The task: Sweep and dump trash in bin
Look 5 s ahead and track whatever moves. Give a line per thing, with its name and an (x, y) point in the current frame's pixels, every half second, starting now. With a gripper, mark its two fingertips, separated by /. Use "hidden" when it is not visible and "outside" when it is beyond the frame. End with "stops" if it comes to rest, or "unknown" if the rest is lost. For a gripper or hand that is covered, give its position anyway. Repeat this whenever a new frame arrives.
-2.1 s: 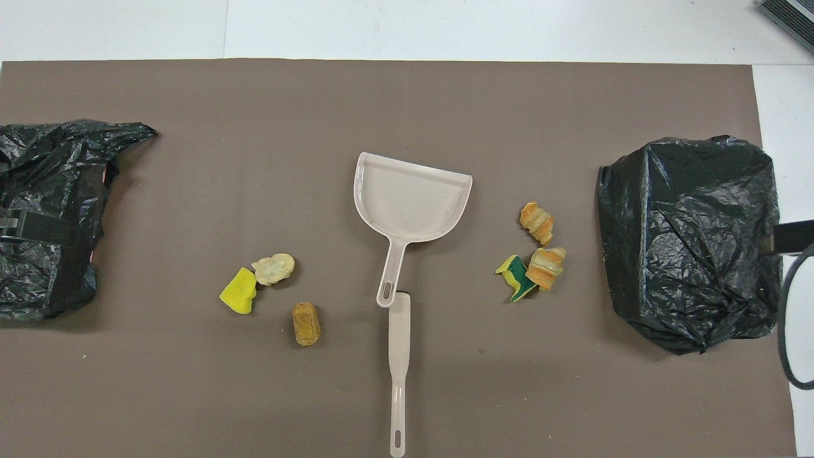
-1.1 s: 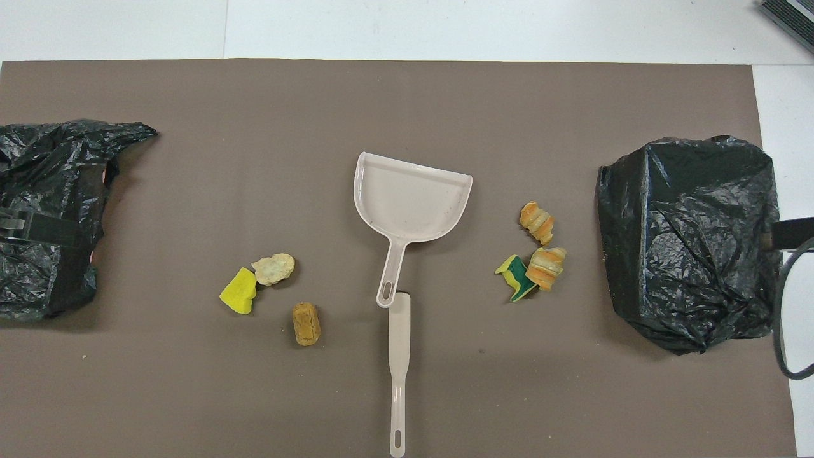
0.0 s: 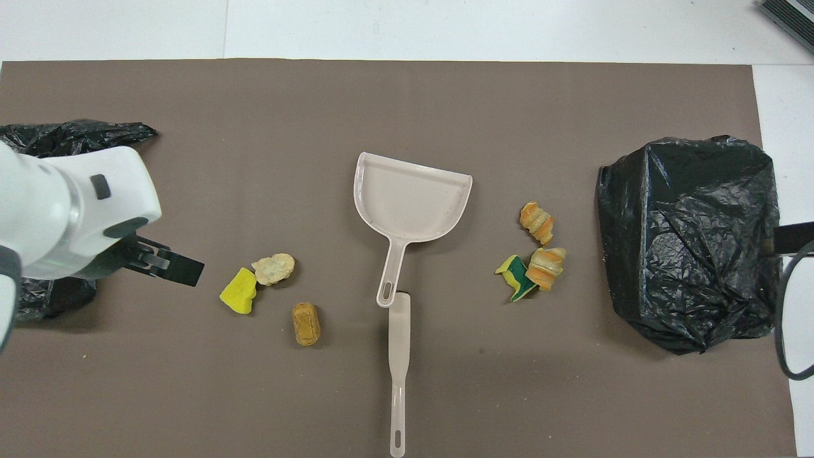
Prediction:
beige hand brush: (399, 369) (399, 369) (399, 369) (399, 369) (399, 369) (400, 370) (402, 373) (378, 388) (362, 384) (256, 310) (212, 307)
robot's left gripper: (193, 271)/(128, 247) (292, 310)/(233, 288) (374, 359)/(320, 340) (416, 398)/(368, 382) (422, 401)/(375, 387) (409, 402)/(382, 394) (401, 403)/(388, 399) (378, 415)/(363, 416) (323, 374)/(307, 376) (263, 337)/(247, 339) (217, 333)/(202, 335)
robot's right gripper: outside/(769, 247) outside/(769, 247) outside/(768, 249) outside/(766, 258) outside/(764, 267) outside/(764, 275) outside/(762, 275) outside/(758, 277) outside/(747, 280) (660, 261)/(591, 253) (508, 249)/(454, 233)

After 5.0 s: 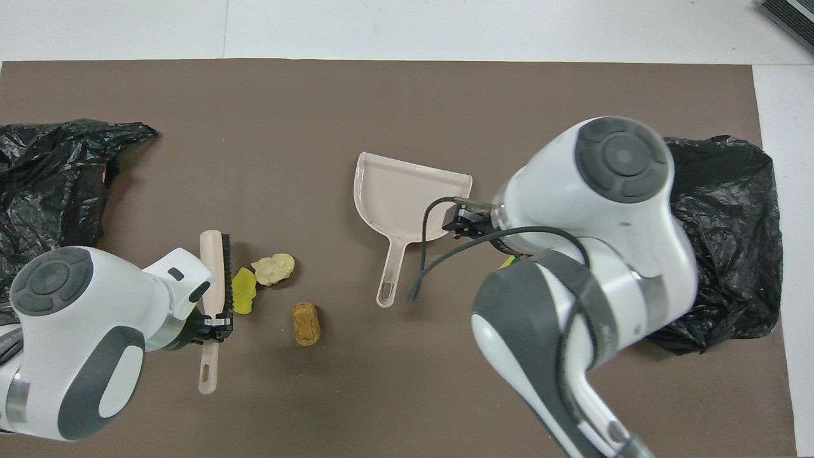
beige dustpan: (410, 207) (410, 207) (410, 207) (413, 209) (443, 209) (467, 239) (463, 289) (436, 314) (403, 320) (393, 319) (393, 319)
beige hand brush: (212, 307) (197, 321) (206, 331) (233, 340) (257, 347) (269, 352) (272, 350) (277, 341) (290, 332) (334, 340) (363, 345)
yellow sponge piece with green side: (238, 291) (238, 291) (239, 291) (251, 289) (268, 290) (279, 293) (281, 292) (286, 284) (302, 275) (350, 279) (393, 280)
pale croissant piece: (273, 268) (273, 268) (273, 268) (275, 265) (280, 261) (284, 260) (286, 258) (292, 251) (302, 241) (314, 240) (313, 243)
brown bread roll: (307, 323) (307, 323) (307, 323) (307, 323) (307, 323) (307, 323) (308, 323) (308, 323) (315, 323) (363, 321) (416, 317)
robot's left gripper: (218, 333)/(203, 335) (203, 353)/(189, 357) (228, 362)/(214, 366) (259, 364)/(245, 370) (267, 363)/(253, 369) (288, 376)/(274, 381) (290, 368)/(277, 373) (298, 354)/(284, 359) (306, 356)/(293, 360) (355, 368)/(341, 370) (376, 373)/(361, 374)
robot's right gripper: (510, 249)/(456, 232) (422, 269)/(378, 250) (416, 276)/(374, 258) (398, 278)/(383, 271) (456, 265)/(439, 266) (543, 314)/(527, 327) (545, 335)/(538, 353) (495, 338)/(491, 355) (471, 336)/(466, 352) stops

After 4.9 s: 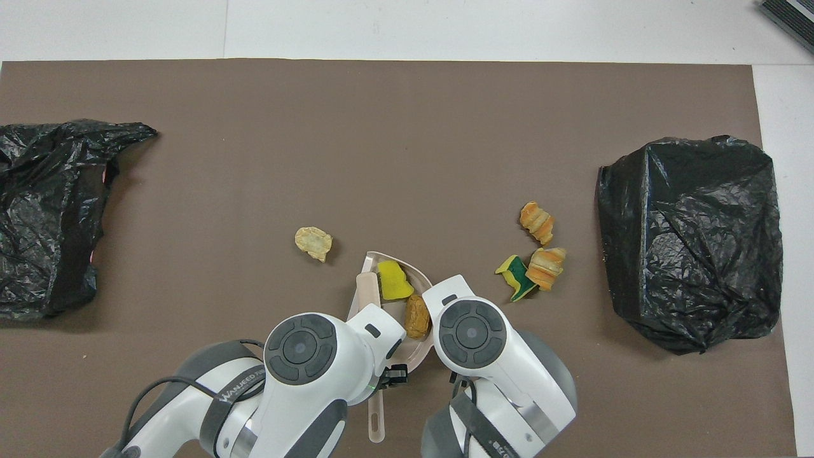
beige dustpan: (393, 319) (393, 318) (393, 317) (393, 317) (393, 317) (393, 315) (417, 300) (521, 275) (724, 234) (770, 229) (787, 248)
beige hand brush: (371, 352) (318, 295) (299, 262) (327, 283) (339, 305) (287, 294) (290, 311) (309, 335) (352, 376) stops
yellow sponge piece with green side: (393, 280) (394, 278) (396, 276) (396, 276) (407, 282) (407, 282) (433, 266) (539, 241) (749, 203) (788, 195) (766, 219)
pale croissant piece: (313, 243) (313, 244) (325, 259) (349, 290) (369, 333) (371, 336) (391, 322) (492, 299) (694, 262) (721, 259) (723, 287)
brown bread roll: (417, 317) (413, 315) (413, 313) (413, 313) (413, 318) (414, 318) (439, 304) (543, 283) (752, 250) (789, 239) (762, 259)
robot's left gripper: (381, 377)/(366, 378) (315, 322)/(300, 322) (278, 259)/(265, 255) (329, 316)/(317, 308) (325, 331)/(312, 325) (288, 323)/(273, 321) (296, 342)/(281, 343) (336, 388)/(322, 389) (369, 412)/(354, 413) (378, 391)/(331, 400) (317, 304)/(269, 321)
robot's right gripper: (470, 334)/(466, 351) (470, 334)/(466, 351) (470, 335)/(465, 351) (470, 335)/(465, 351) (470, 335)/(465, 352) (471, 335)/(465, 351) (514, 321)/(507, 339) (654, 296)/(646, 316) outside outside outside

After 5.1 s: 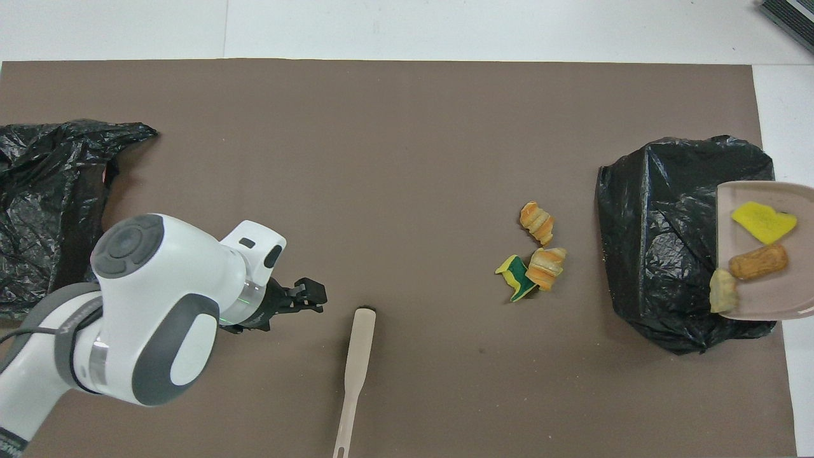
beige dustpan: (789, 251) (783, 249) (772, 251) (737, 258) (644, 244) (572, 206) (418, 177) (366, 172) (360, 181) stops
yellow sponge piece with green side: (763, 223) (729, 232) (685, 209) (665, 211) hidden (665, 211) stops
pale croissant piece: (724, 291) (677, 294) (677, 294) (677, 294) hidden (677, 294) stops
brown bread roll: (758, 262) (707, 267) (686, 249) hidden hidden hidden (686, 249) stops
robot's left gripper: (307, 295)/(258, 311) (207, 236)/(152, 236) (110, 220)/(48, 217) (84, 223)/(14, 225) (88, 224)/(17, 224) stops
robot's right gripper: outside outside outside outside (720, 292)/(706, 311) (573, 271)/(553, 278) (414, 242)/(396, 242) (367, 239)/(350, 238) (371, 243)/(334, 242) (380, 277)/(326, 278) (379, 376)/(324, 374)

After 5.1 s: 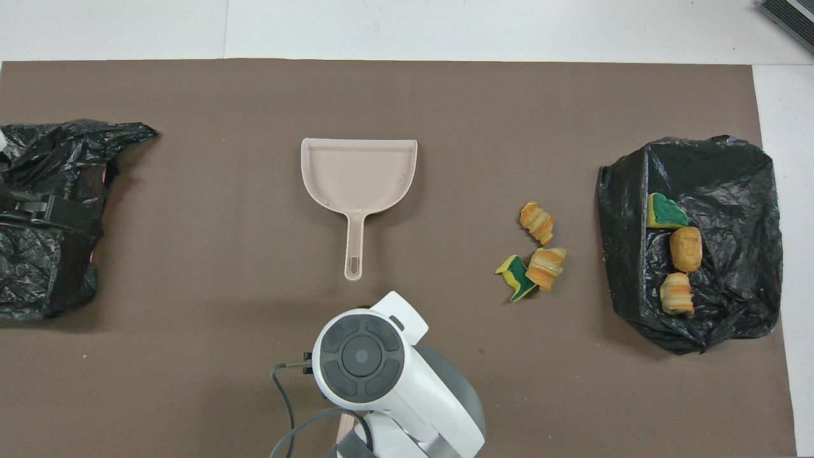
beige dustpan: (359, 183) (359, 183) (359, 183) (359, 183) (359, 183) (358, 183) (357, 181) (360, 173) (374, 214) (401, 253) (406, 262)
beige hand brush: (355, 379) (355, 379) (355, 380) (357, 381) (378, 387) (438, 398) (490, 374) (564, 300) (582, 288) (557, 299) (542, 301)
green and yellow sponge piece: (516, 277) (516, 277) (516, 277) (516, 277) (516, 277) (516, 277) (516, 277) (516, 277) (516, 277) (500, 279) (487, 282)
thick striped croissant piece: (546, 267) (546, 267) (546, 267) (546, 267) (546, 267) (546, 267) (546, 267) (546, 267) (548, 266) (528, 276) (515, 278)
robot's left gripper: (97, 228)/(28, 222) (196, 227)/(135, 213) (297, 226)/(243, 216) (357, 237)/(308, 233) (375, 250)/(329, 250) (361, 251)/(345, 251) (352, 247)/(337, 245) (289, 225)/(277, 215) (291, 241)/(287, 225) (318, 275)/(315, 259) (329, 290)/(326, 274)
robot's right gripper: (377, 383)/(322, 380) (378, 413)/(328, 409) (378, 422)/(332, 419) (362, 423)/(349, 421) (385, 440)/(371, 439) (454, 441)/(438, 440) (540, 364)/(523, 364) (594, 318)/(579, 319) (594, 319)/(580, 320) (568, 330)/(555, 331) (545, 335)/(532, 335)

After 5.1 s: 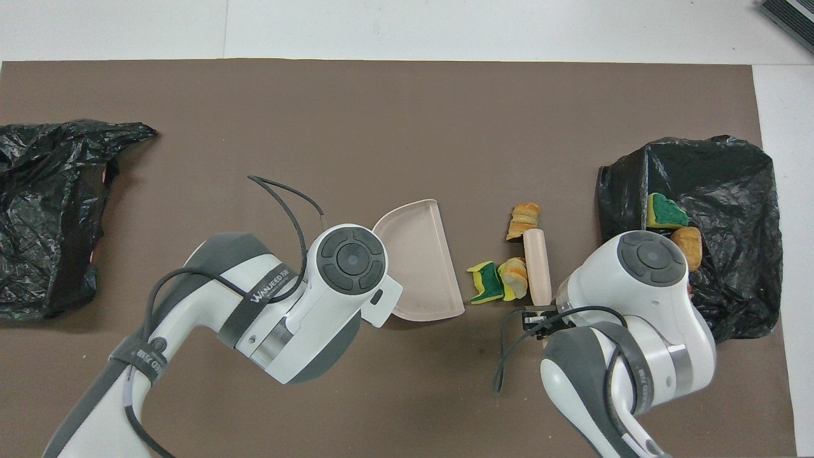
beige dustpan: (407, 263) (412, 272) (416, 274) (412, 268) (406, 256) (410, 257) (404, 251) (376, 230) (325, 206) (262, 198) (229, 201)
beige hand brush: (541, 302) (483, 317) (486, 297) (516, 280) (534, 264) (467, 284) (467, 287) (491, 308) (493, 365) (439, 372) (431, 370)
green and yellow sponge piece: (486, 282) (425, 301) (416, 292) (411, 288) (400, 279) (405, 281) (400, 273) (371, 245) (319, 221) (256, 212) (221, 214)
thick striped croissant piece: (514, 279) (454, 293) (440, 283) (434, 276) (419, 260) (411, 258) (395, 248) (353, 219) (303, 191) (242, 180) (211, 181)
small striped croissant piece: (523, 221) (523, 221) (523, 221) (522, 221) (497, 229) (439, 247) (424, 245) (391, 233) (342, 213) (281, 207) (249, 211)
robot's left gripper: (329, 292)/(326, 276) (337, 298)/(334, 282) (339, 294)/(335, 278) (328, 288)/(323, 273) (326, 288)/(321, 273) (333, 292)/(327, 276) (328, 282)/(323, 267) (300, 260)/(297, 245) (235, 224)/(233, 208) (157, 209)/(158, 192) (35, 217)/(38, 200)
robot's right gripper: (540, 337)/(527, 336) (477, 350)/(465, 350) (519, 322)/(504, 323) (591, 273)/(578, 277) (544, 295)/(532, 299) (465, 323)/(453, 325) (474, 322)/(461, 324) (514, 334)/(498, 336) (506, 419)/(489, 418) (444, 414)/(429, 414) (429, 416)/(414, 417)

